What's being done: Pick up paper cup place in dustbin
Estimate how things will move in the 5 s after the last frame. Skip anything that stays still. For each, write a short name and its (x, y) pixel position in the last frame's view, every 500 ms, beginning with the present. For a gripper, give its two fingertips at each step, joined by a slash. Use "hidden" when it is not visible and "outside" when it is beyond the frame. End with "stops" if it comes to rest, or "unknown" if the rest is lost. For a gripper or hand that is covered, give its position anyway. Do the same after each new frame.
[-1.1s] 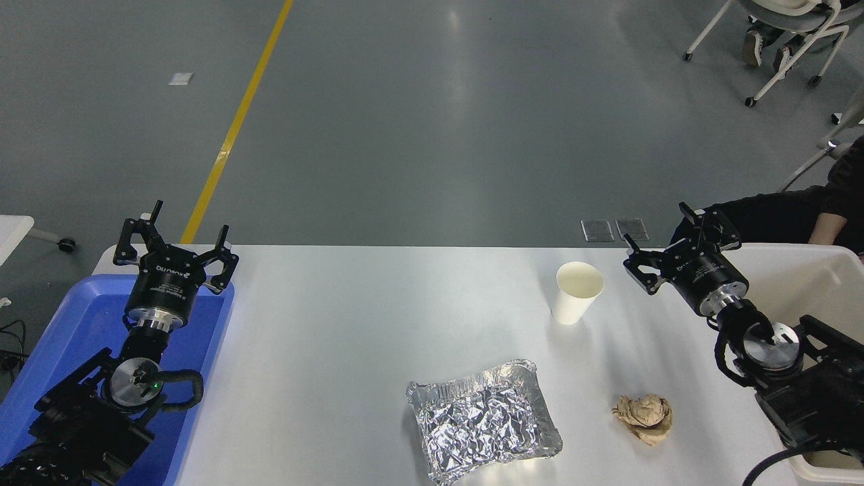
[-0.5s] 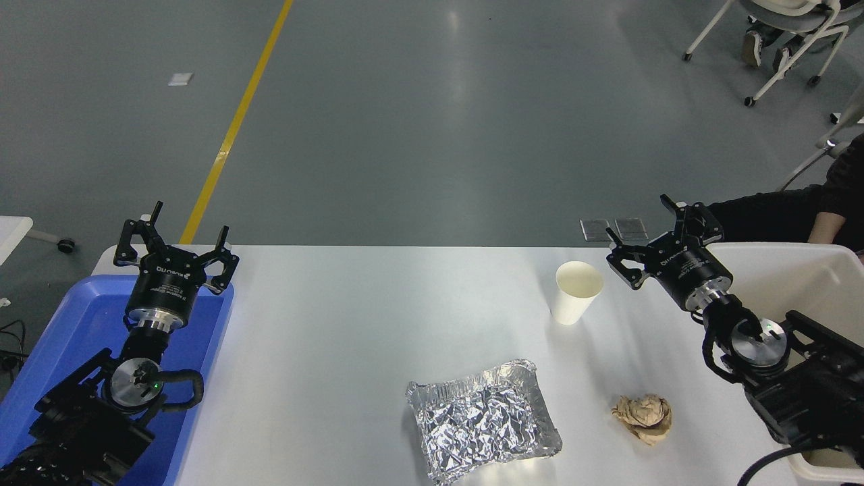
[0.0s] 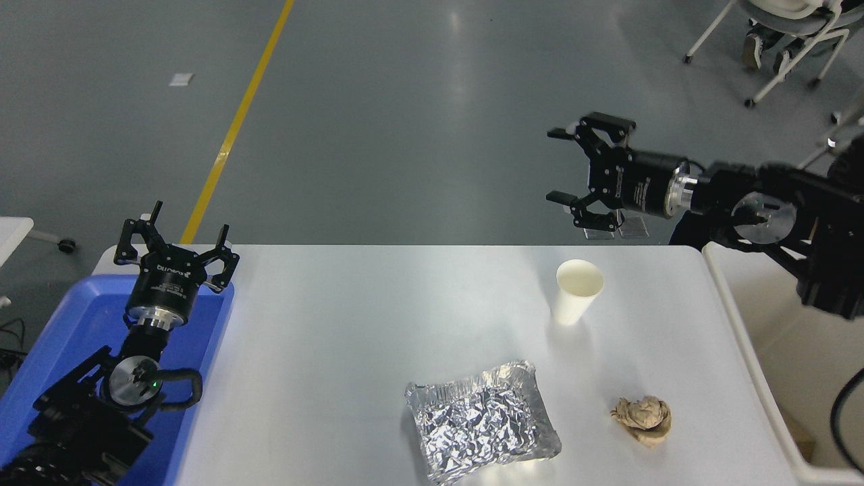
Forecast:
white paper cup: (576, 293) (576, 293) (576, 293) (576, 293) (576, 293) (576, 293) (576, 293) (576, 293) (576, 287) (576, 276) (609, 209)
robot's right gripper: (558, 138)/(551, 199) (495, 191)/(545, 222) (497, 264)/(568, 268) (518, 271)/(597, 270) (533, 249)/(601, 251) (579, 244)/(633, 239) (592, 262)/(644, 259) (588, 280)/(620, 279) (600, 285)/(600, 285) (593, 277)/(593, 277) (633, 186)/(633, 186)

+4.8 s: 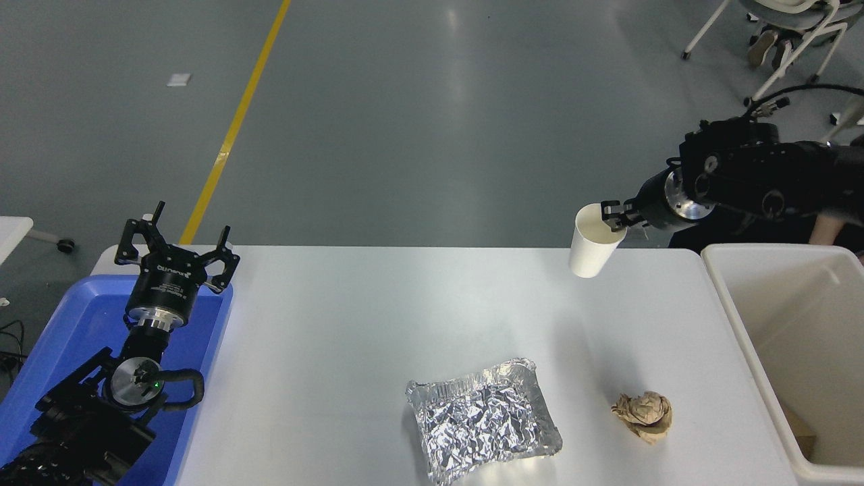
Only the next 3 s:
white paper cup: (595, 239) (633, 158) (654, 134) (825, 165) (860, 290) (817, 322) hidden
robot's right gripper: (618, 228)/(618, 228) (663, 138)/(663, 138) (688, 111)/(688, 111) outside outside (857, 334)/(857, 334) (819, 326)/outside

